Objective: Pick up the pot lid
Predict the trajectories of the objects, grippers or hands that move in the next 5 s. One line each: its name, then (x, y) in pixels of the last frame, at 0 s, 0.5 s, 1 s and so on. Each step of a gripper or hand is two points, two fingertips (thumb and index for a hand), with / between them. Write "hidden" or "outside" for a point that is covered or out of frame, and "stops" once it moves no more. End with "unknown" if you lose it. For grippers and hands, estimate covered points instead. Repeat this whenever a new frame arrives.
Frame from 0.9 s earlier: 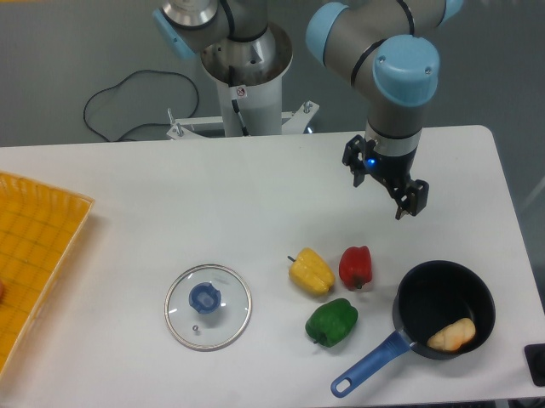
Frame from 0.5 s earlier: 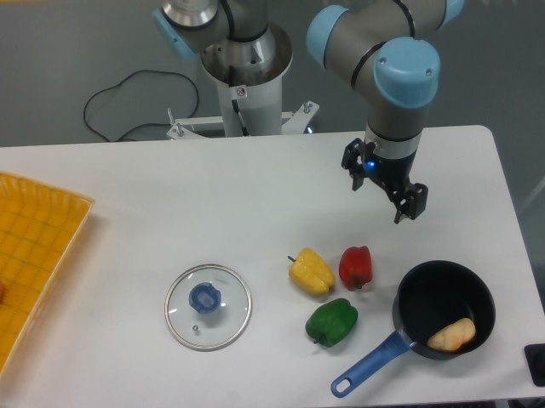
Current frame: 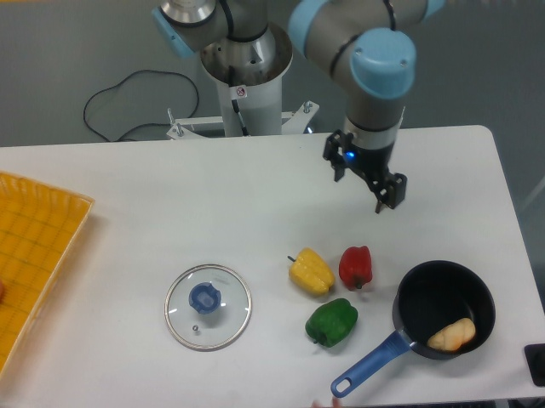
black saucepan with blue handle: (434, 316) (434, 314) (464, 244) (462, 236) stops
bread roll: (452, 335) (449, 335) (484, 253) (484, 243) stops
human hand: (315, 402)/(336, 400) (331, 370)/(363, 368) (406, 312)/(422, 312) outside outside outside outside outside outside outside outside
gripper: (380, 212)/(342, 182) (351, 196)/(306, 178) (298, 213)/(256, 192) (257, 268)/(222, 242) (234, 295)/(201, 267) (231, 305)/(198, 276) (223, 308)/(190, 280) (222, 310)/(190, 281) (222, 312)/(190, 283) (219, 313)/(189, 285) (214, 310)/(193, 290)

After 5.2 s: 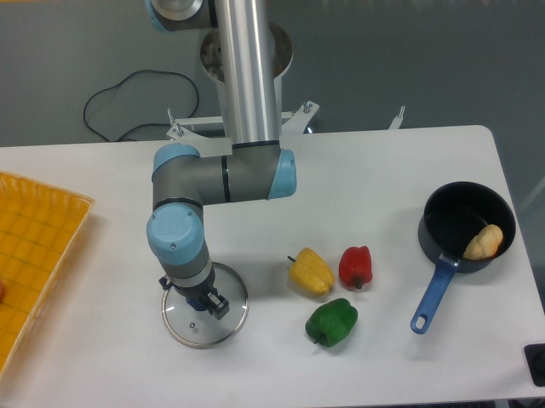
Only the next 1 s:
glass pot lid with blue knob: (205, 304) (212, 292) (220, 279)
gripper: (214, 310)/(194, 291) (213, 308)/(194, 290) (225, 285)/(206, 267)

